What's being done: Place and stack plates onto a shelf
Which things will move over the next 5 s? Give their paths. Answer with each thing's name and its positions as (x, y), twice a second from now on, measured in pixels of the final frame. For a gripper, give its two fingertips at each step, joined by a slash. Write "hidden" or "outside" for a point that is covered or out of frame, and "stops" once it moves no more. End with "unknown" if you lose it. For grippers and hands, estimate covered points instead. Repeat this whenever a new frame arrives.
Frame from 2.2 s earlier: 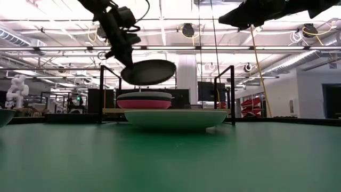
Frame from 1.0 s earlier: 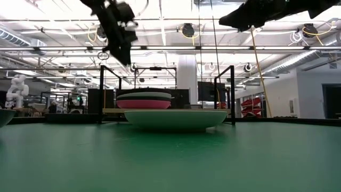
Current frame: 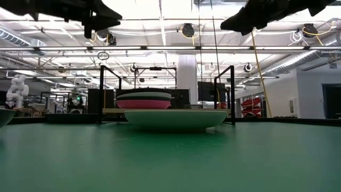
peach plate: hidden hidden hidden hidden hidden (281, 29) (218, 41) (187, 76) (197, 97) (200, 103) (200, 103)
robot's left gripper: (121, 20)/(122, 15) (118, 25)/(118, 19) (117, 27)/(118, 22) (117, 37)/(119, 33) stops
robot's right gripper: (224, 26)/(222, 27) (250, 60)/(247, 62) (332, 80)/(326, 85) outside outside (295, 84)/(295, 84) (194, 36)/(194, 36) (196, 72)/(196, 72) (204, 89)/(204, 89) (203, 89)/(203, 88) (196, 82)/(197, 81)

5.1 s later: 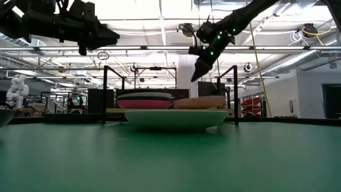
black plate: (73, 118) (73, 118) (73, 118) (73, 118) (73, 118) (73, 118) (72, 118) (62, 113) (90, 84) (126, 49) (164, 39)
robot's left gripper: (118, 38)/(120, 34) (118, 44)/(120, 40) (118, 45)/(120, 42) (101, 57)/(104, 55) (80, 91)/(82, 93) (73, 113)/(74, 116) (74, 119)/(76, 122) (66, 123)/(66, 124) (60, 97)/(61, 98) (109, 45)/(109, 45) (166, 38)/(166, 38)
robot's right gripper: (193, 77)/(194, 76) (185, 40)/(185, 40) (201, 22)/(201, 23) (205, 17)/(204, 18) (207, 23)/(206, 23) (208, 26)/(206, 27) (208, 27)/(207, 28) (208, 26)/(207, 27) (213, 16)/(210, 18) (217, 10)/(214, 12) outside

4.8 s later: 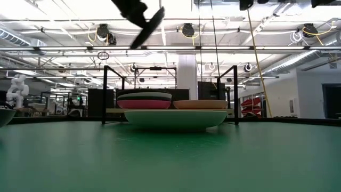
black plate: (148, 28) (183, 55) (196, 77) (199, 92) (200, 99) (200, 102) stops
light green plate: (176, 119) (176, 119) (176, 119) (176, 119) (176, 119) (176, 119) (176, 119) (177, 119) (180, 119) (185, 85) (192, 55)
robot's left gripper: (150, 30)/(150, 30) (183, 61)/(183, 61) (193, 82)/(193, 83) (193, 80)/(193, 83) (192, 79)/(193, 84) (182, 27)/(185, 29) (161, 6)/(165, 1) (133, 10)/(137, 2) (122, 16)/(124, 7) (122, 10)/outside (121, 5)/outside
robot's right gripper: outside outside outside outside outside (231, 1)/(229, 4) (234, 59)/(230, 59) (236, 101)/(224, 96) (232, 127)/(221, 120) (216, 107)/(216, 107) (196, 58)/(196, 58)

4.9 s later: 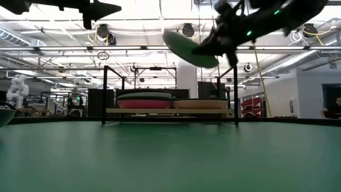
light green plate: (191, 50) (197, 76) (199, 88) (199, 95) (200, 99) stops
black plate: (3, 117) (3, 117) (3, 117) (3, 117) (3, 117) (3, 117) (3, 117) (22, 96) (49, 66) (75, 37) (112, 48)
robot's left gripper: (121, 5)/outside (121, 5)/outside (121, 5)/outside (121, 5)/outside (121, 1)/outside (99, 46)/(97, 34) (21, 94)/(17, 80) outside outside (61, 92)/(60, 92) (155, 48)/(155, 47)
robot's right gripper: (194, 53)/(194, 53) (196, 72)/(196, 72) (198, 85)/(198, 84) (197, 83)/(198, 80) (196, 24)/(194, 25) outside (229, 3)/(222, 6) outside/(224, 2) outside/(224, 2) (231, 1)/(224, 3) outside

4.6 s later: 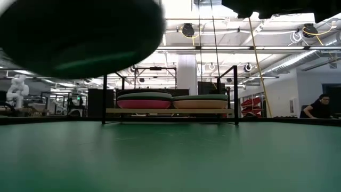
black plate: (80, 31) (120, 52) (159, 73) (199, 94) stops
robot's left gripper: (92, 78)/(92, 77) (162, 48)/(162, 48) (179, 72)/(179, 71) (178, 79)/(180, 77) (174, 32)/(176, 30) outside outside (85, 5)/(85, 5) (86, 29)/(86, 29) (87, 35)/(87, 35) (87, 35)/(87, 35)
robot's right gripper: (230, 2)/(223, 4) outside outside outside outside outside outside (273, 11)/(273, 11) (269, 30)/(269, 30) stops

